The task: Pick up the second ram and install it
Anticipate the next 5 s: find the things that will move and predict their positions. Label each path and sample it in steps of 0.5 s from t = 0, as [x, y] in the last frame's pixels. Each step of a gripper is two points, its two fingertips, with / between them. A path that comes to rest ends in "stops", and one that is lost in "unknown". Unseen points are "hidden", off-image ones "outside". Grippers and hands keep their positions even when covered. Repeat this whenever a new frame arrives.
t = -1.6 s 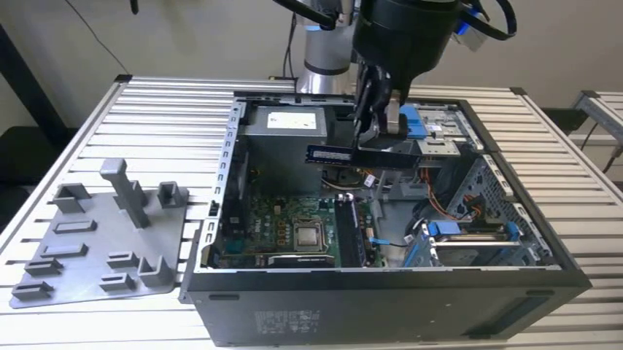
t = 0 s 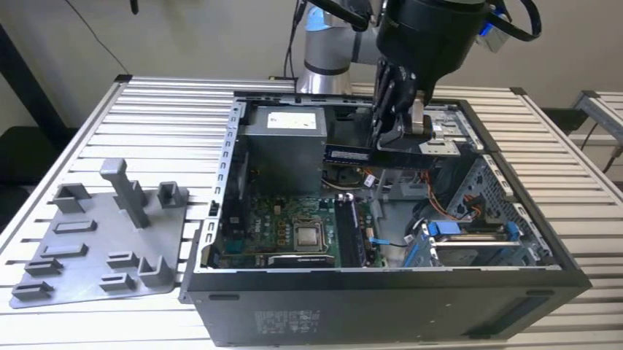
RAM stick: [382, 158] [381, 159] [380, 159] [380, 159] [379, 159] [378, 156] [377, 152] [376, 147] [374, 142] [372, 137] [370, 133]
gripper: [376, 156]/[377, 158] [376, 156]/[377, 158] [375, 156]/[375, 158] [374, 157]/[374, 159] [373, 157]/[374, 159] [373, 154]/[374, 157] [372, 150]/[372, 152] [370, 145]/[370, 148] [368, 140]/[369, 142] [366, 136]/[367, 138] [365, 131]/[365, 133]

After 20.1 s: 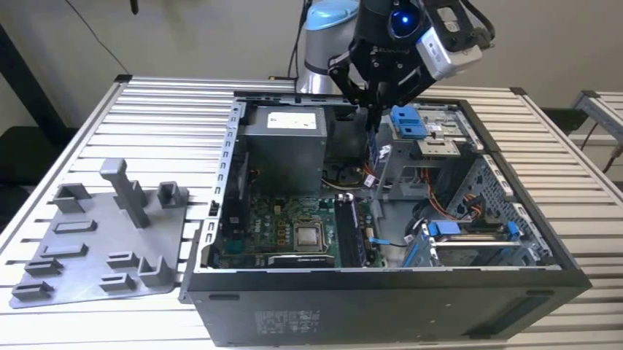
RAM stick: [373, 134] [372, 138] [371, 141] [370, 145] [370, 148] [369, 150] [368, 153] [368, 155] [367, 157] stops
gripper: [372, 126]/[369, 126] [371, 128]/[368, 128] [371, 131]/[367, 131] [370, 134]/[367, 134] [370, 136]/[367, 136] [369, 139]/[366, 139] [369, 141]/[366, 141] [368, 143]/[365, 143] [368, 145]/[365, 145] stops

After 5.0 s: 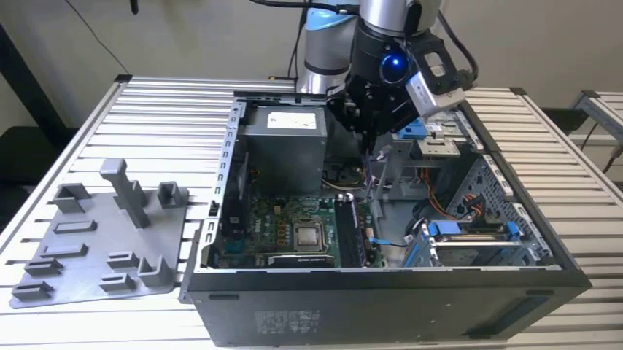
RAM stick: [367, 160] [367, 162] [366, 164] [366, 166] [365, 168] [365, 169] [365, 171] [365, 173] [364, 174] stops
gripper: [367, 149]/[364, 149] [366, 151]/[364, 151] [366, 154]/[363, 154] [365, 156]/[362, 156] [365, 158]/[362, 158] [365, 159]/[362, 159] [364, 161]/[361, 160] [364, 162]/[361, 162] stops

